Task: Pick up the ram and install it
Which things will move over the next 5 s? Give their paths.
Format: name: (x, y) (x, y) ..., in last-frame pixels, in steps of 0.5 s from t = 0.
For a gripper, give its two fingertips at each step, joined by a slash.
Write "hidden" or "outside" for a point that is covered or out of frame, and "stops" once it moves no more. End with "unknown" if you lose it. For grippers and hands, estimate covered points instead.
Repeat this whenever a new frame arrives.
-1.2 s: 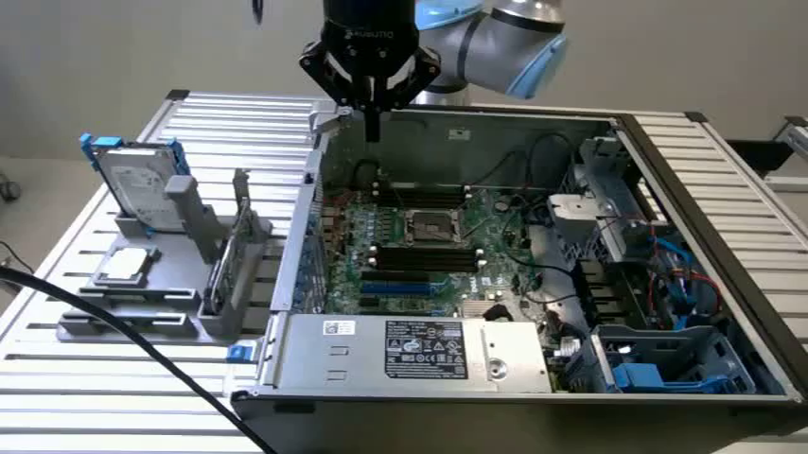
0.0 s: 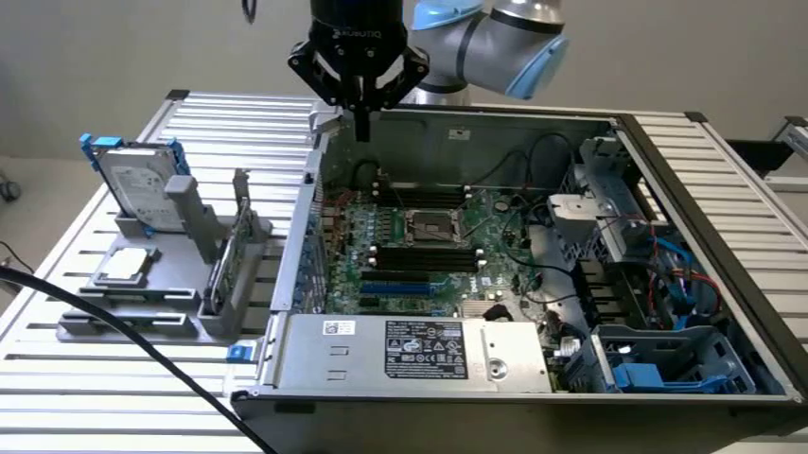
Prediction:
gripper: (365, 135)/(365, 135) (344, 135)/(343, 135) (322, 134)/(322, 134) (301, 134)/(300, 134) (280, 135)/(279, 135) (258, 138)/(258, 138) (237, 140)/(237, 140) (217, 143)/(216, 143) (195, 146)/(195, 146) (175, 149)/(174, 149) (153, 152)/(153, 152)

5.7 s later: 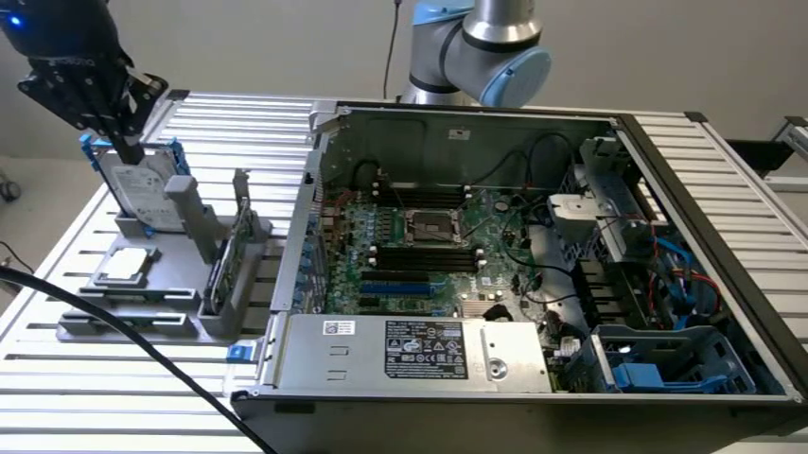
gripper: (137, 158)/(137, 158) (130, 162)/(129, 162) (124, 167)/(123, 167) (117, 174)/(116, 174) (110, 181)/(110, 181) (103, 188)/(102, 188) (98, 194)/(97, 194) (95, 200)/(95, 200) (95, 205)/(94, 205) (93, 210)/(92, 210) (80, 213)/(79, 213)

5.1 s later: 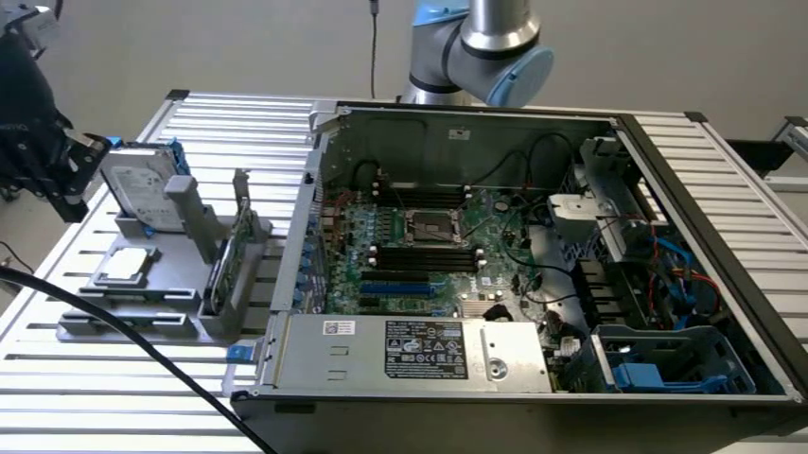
gripper: (79, 214)/(78, 214) (77, 221)/(76, 221) (78, 223)/(77, 223) (78, 223)/(77, 223) (78, 223)/(77, 223) (79, 223)/(79, 223) (81, 226)/(81, 226) (83, 228)/(82, 228) (85, 230)/(84, 231) stops

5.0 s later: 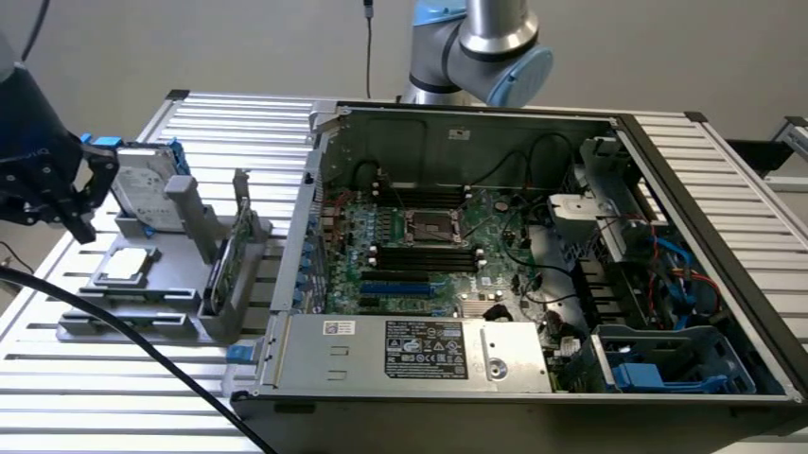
gripper: (89, 235)/(88, 235) (90, 237)/(90, 238) (92, 240)/(91, 240) (94, 242)/(93, 242) (95, 244)/(95, 244) (97, 246)/(96, 247) (98, 248)/(98, 249) (100, 251)/(99, 251) (100, 252)/(100, 252) stops

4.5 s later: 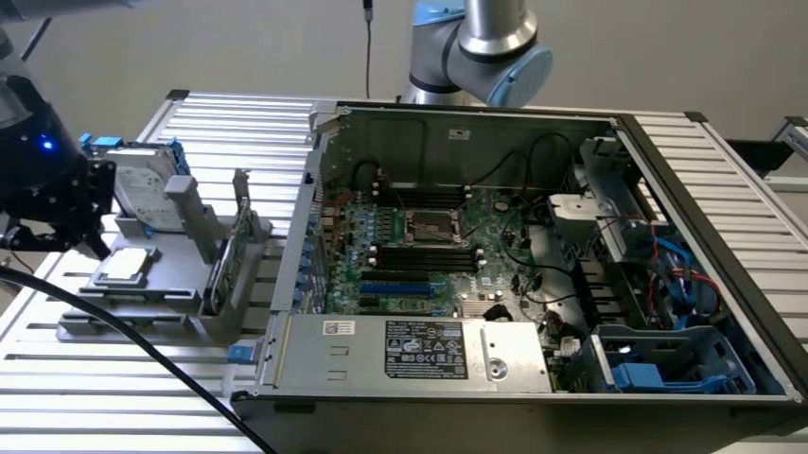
gripper: (99, 254)/(99, 254) (97, 257)/(96, 257) (96, 260)/(96, 260) (95, 267)/(95, 267) (96, 273)/(96, 274) (100, 278)/(97, 282) (108, 278)/(95, 296) (113, 282)/(98, 305) (116, 289)/(102, 312) (118, 296)/(105, 320) (121, 302)/(109, 326)

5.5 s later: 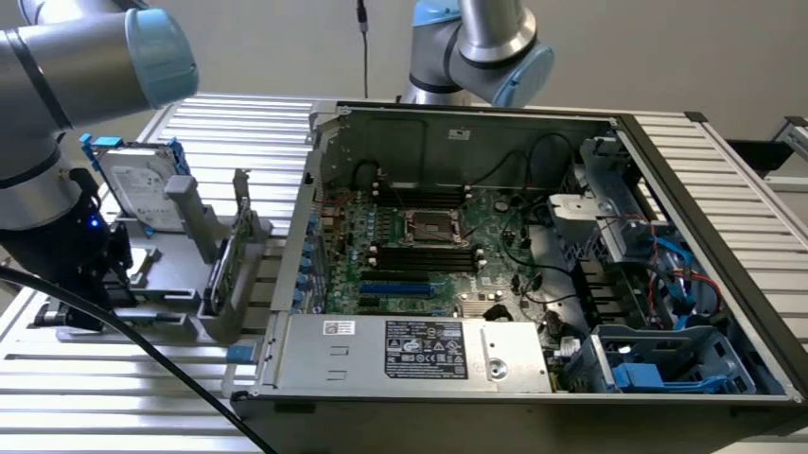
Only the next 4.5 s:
gripper: (127, 307)/(116, 331) (130, 308)/(119, 332) (129, 309)/(118, 333) (126, 311)/(115, 335) (123, 318)/(117, 331) (123, 320)/(119, 328) (125, 320)/(122, 325) (126, 320)/(124, 323) (125, 317)/(123, 321) (121, 312)/(119, 315)

